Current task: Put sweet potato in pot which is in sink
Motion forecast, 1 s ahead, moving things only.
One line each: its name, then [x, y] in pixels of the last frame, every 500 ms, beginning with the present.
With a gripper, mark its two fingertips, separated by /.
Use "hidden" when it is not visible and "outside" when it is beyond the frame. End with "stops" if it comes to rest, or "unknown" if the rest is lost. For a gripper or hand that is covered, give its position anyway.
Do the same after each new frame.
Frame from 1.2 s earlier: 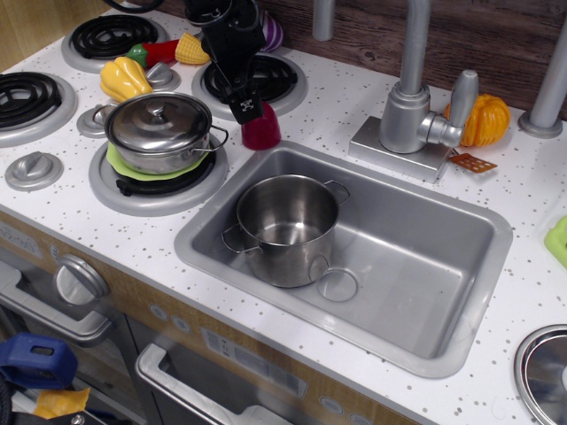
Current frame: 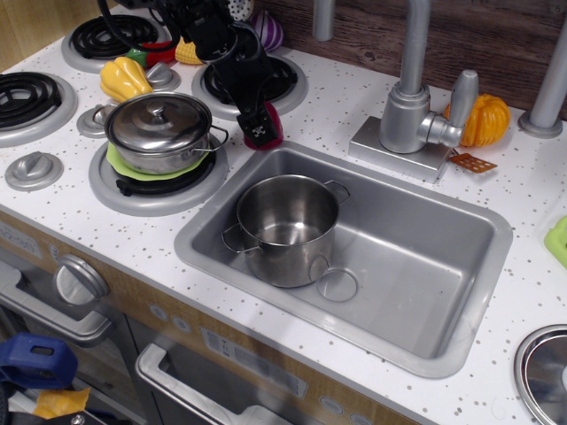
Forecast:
black gripper: [264, 143]/[258, 115] [268, 143]/[253, 120] [281, 137]/[258, 117]

